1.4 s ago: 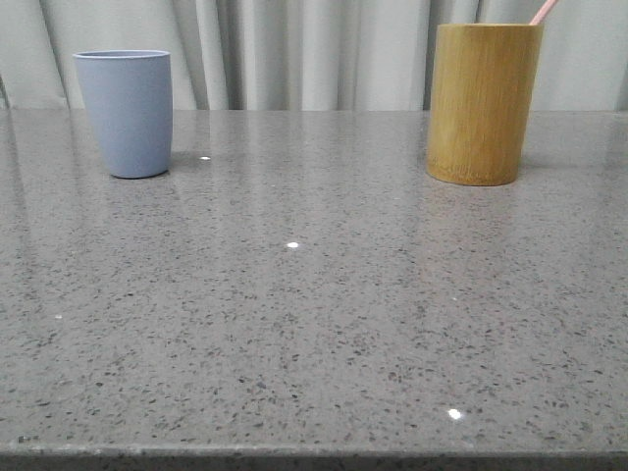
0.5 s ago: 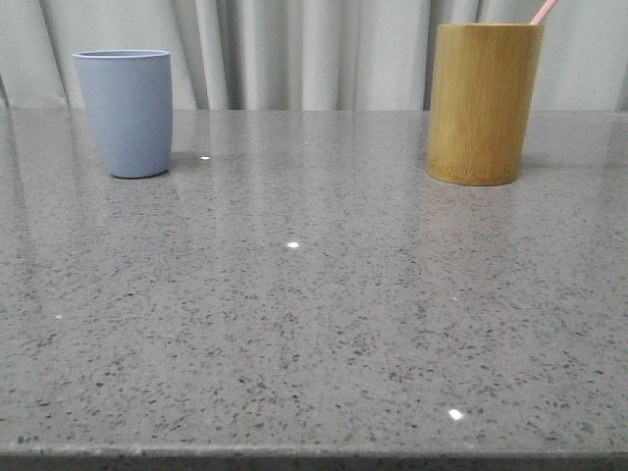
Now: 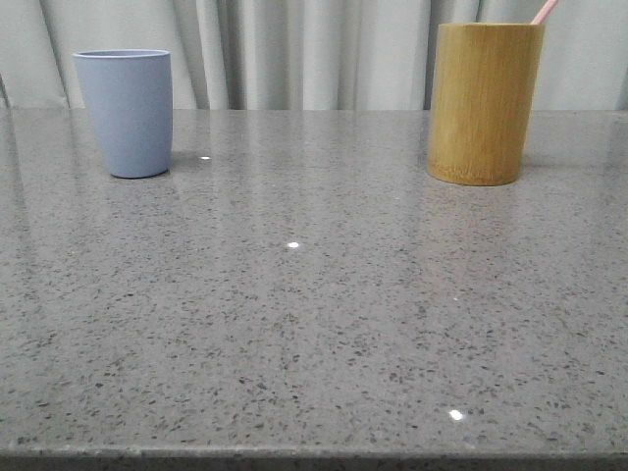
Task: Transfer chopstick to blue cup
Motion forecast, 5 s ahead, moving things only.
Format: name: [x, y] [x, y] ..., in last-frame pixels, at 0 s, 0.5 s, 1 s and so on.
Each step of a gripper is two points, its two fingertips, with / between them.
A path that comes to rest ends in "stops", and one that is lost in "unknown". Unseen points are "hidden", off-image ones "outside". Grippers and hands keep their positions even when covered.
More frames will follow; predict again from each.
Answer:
blue cup: [128, 113] [128, 113] [128, 113] [128, 113] [128, 113] [132, 111] [139, 107] [169, 91] [274, 45] [295, 85] [304, 111]
black gripper: outside outside outside outside outside outside outside [99, 77]/[112, 70] outside outside [268, 71]/[284, 67]

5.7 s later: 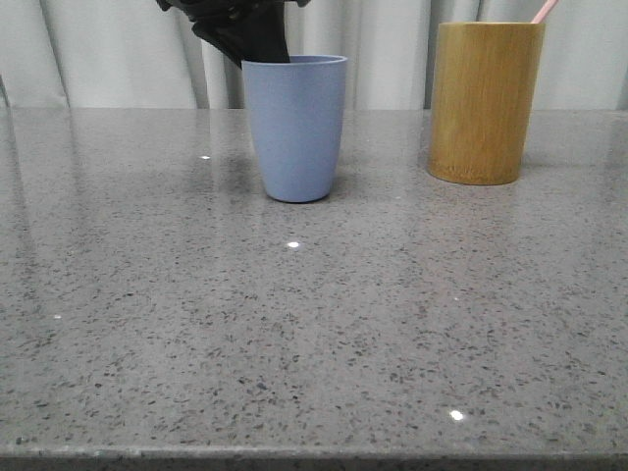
black gripper: [263, 83]/[279, 80] [263, 91]/[289, 86] [244, 47]/[314, 48] outside outside outside outside outside outside outside outside

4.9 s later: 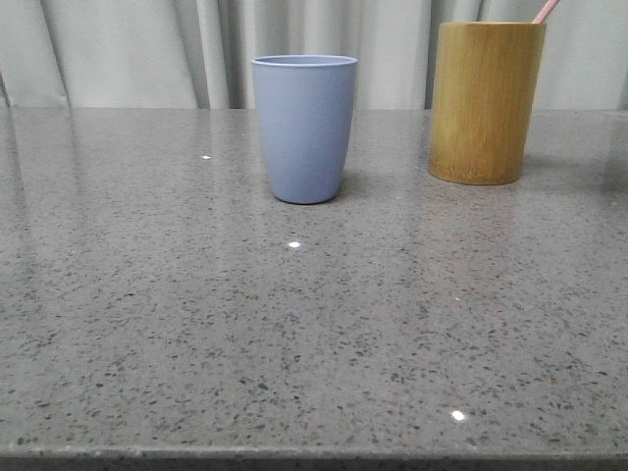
pink chopstick: [510, 61] [517, 49] [522, 12] hidden hidden [325, 35] [341, 62] [345, 69] stops

